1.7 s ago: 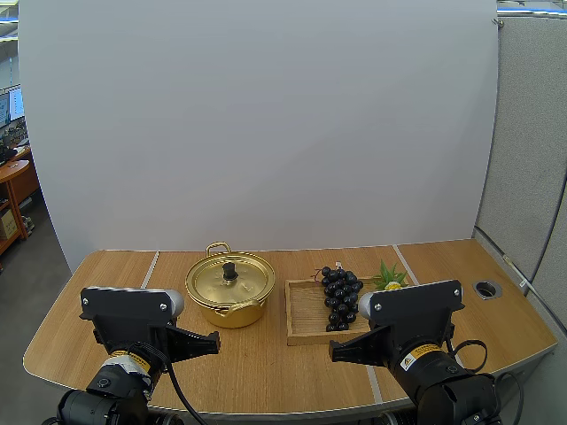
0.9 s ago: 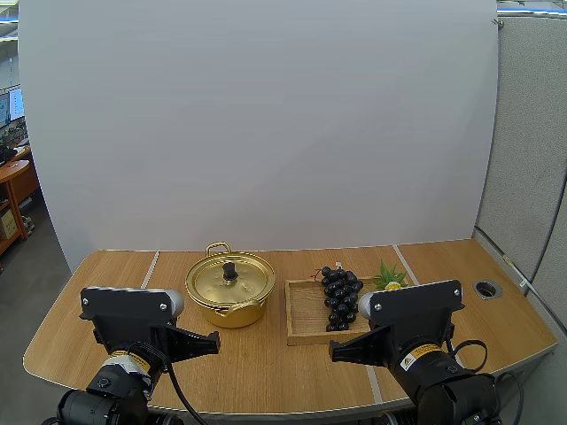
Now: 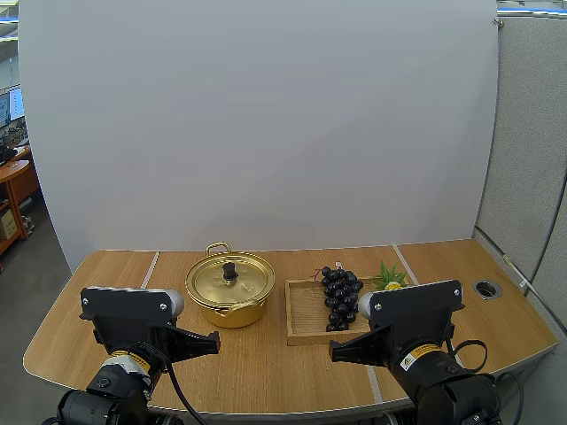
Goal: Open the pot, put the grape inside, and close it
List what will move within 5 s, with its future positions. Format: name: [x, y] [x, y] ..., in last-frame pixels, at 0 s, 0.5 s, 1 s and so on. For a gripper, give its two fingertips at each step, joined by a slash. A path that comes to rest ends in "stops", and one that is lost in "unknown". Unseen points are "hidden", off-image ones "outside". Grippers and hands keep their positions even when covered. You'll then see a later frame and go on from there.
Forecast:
left gripper: [154, 299]/[159, 299] [154, 299]/[159, 299] [146, 276]/[152, 276] [132, 238]/[139, 238] [118, 199]/[127, 199] [153, 200]/[160, 201] [197, 213]/[199, 216] [217, 215]/[207, 237] [228, 212]/[211, 246] [235, 212]/[216, 240] [241, 229]/[223, 254]
right gripper: [382, 301]/[387, 301] [382, 299]/[387, 299] [385, 285]/[391, 285] [390, 262]/[397, 262] [396, 240]/[404, 239] [385, 258]/[393, 258] [372, 283]/[380, 283] [361, 285]/[392, 281] [353, 285]/[399, 278] stops

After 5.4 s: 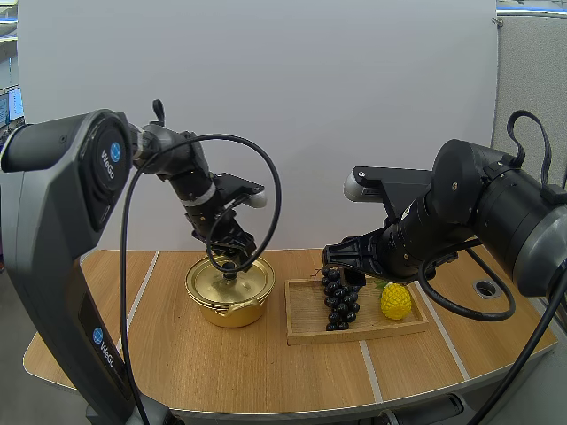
gold pot lid with black knob: [229, 279] [229, 279] [229, 279] [229, 279] [227, 256] [216, 144] [191, 26] hidden hidden hidden hidden
left gripper: [245, 246]/[229, 269] [238, 258]/[237, 278] [233, 263]/[242, 282] [231, 265]/[240, 281] [226, 245]/[231, 252] [212, 137]/[217, 144] [186, 19]/[191, 26] outside outside outside outside
right gripper: [351, 283]/[400, 276] [351, 282]/[400, 276] [351, 282]/[400, 276] [351, 282]/[400, 276] [351, 282]/[400, 276] [351, 282]/[400, 276] [351, 282]/[400, 275] [342, 276]/[389, 273] [334, 282]/[376, 280] [330, 287]/[368, 284] [328, 296]/[364, 293]

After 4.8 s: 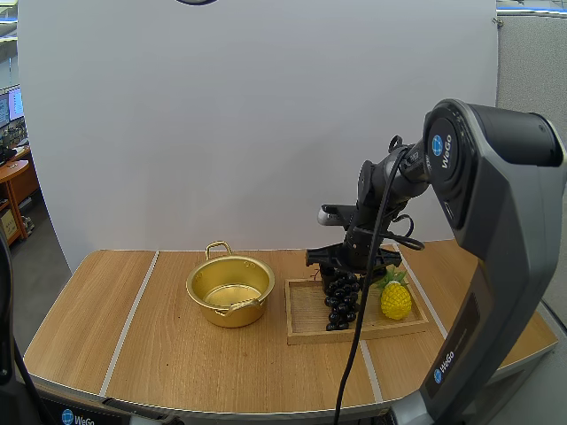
bunch of dark grapes: [341, 297] [342, 297] [345, 297] [343, 286] [330, 254] [268, 220] [225, 255] [228, 276] [232, 283] stops
right gripper: [329, 291]/[365, 289] [328, 303]/[361, 300] [335, 301]/[353, 300] [333, 285]/[351, 284] [319, 252]/[339, 250] [253, 217]/[274, 219] [212, 252]/[232, 252] [217, 280]/[237, 279] [224, 292]/[245, 289] [218, 296]/[250, 289] [212, 282]/[247, 274]

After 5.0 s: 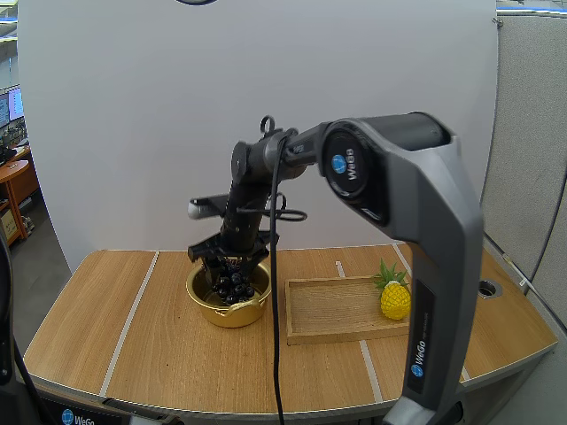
gold pot lid with black knob: hidden hidden hidden hidden hidden hidden hidden [161, 0] [183, 39] [219, 184] [228, 241]
left gripper: outside outside outside outside outside outside outside outside [180, 30]/[185, 37] [215, 174]/[221, 181] [226, 229]/[231, 236]
right gripper: [212, 282]/[247, 274] [220, 233]/[261, 223] [243, 217]/[278, 200] [287, 253]/[299, 220] [330, 289]/[321, 239] [352, 284]/[342, 241] stops

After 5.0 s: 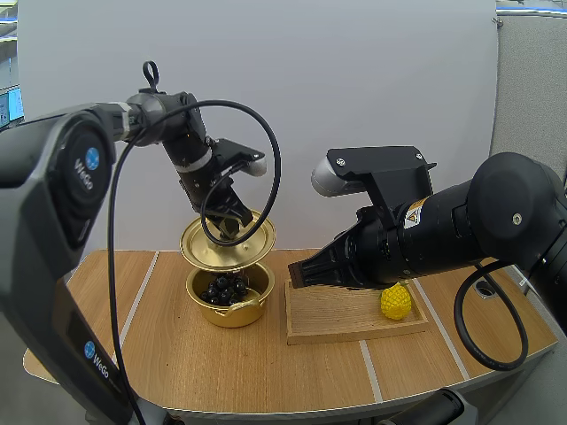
gold pot lid with black knob: [228, 241] [229, 261] [229, 272] [231, 275] stops
left gripper: [226, 229]/[231, 236] [228, 249]/[233, 256] [229, 259]/[234, 266] [229, 263]/[235, 270] [229, 266]/[234, 273] [227, 266]/[235, 277] [226, 248]/[235, 270] [229, 166]/[216, 192] [212, 93]/[188, 124] [176, 86]/[148, 114] [159, 154]/[113, 169]
right gripper: [351, 283]/[341, 240] [351, 283]/[341, 240] [352, 283]/[342, 240] [352, 283]/[342, 240] [352, 283]/[342, 240] [352, 283]/[342, 240] [352, 283]/[342, 240] [352, 283]/[343, 240] [354, 284]/[344, 240] [359, 282]/[353, 240] [365, 276]/[370, 238]

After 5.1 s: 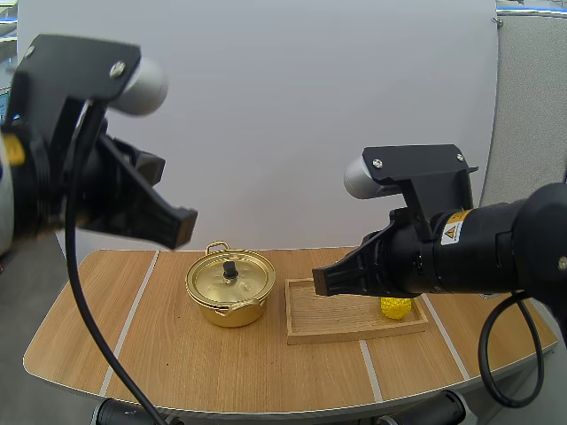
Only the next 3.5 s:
left gripper: [156, 168]/[106, 181] [142, 190]/[66, 195] [149, 228]/[93, 230] [155, 245]/[106, 248] [162, 261]/[120, 265] [160, 291]/[154, 291] [157, 299]/[162, 299] [157, 299]/[162, 299]
right gripper: [367, 274]/[374, 238] [369, 248]/[403, 232] [372, 244]/[421, 241] [371, 262]/[413, 259] [370, 280]/[405, 278] [378, 294]/[390, 293] [380, 300]/[385, 300] [380, 300]/[385, 300]

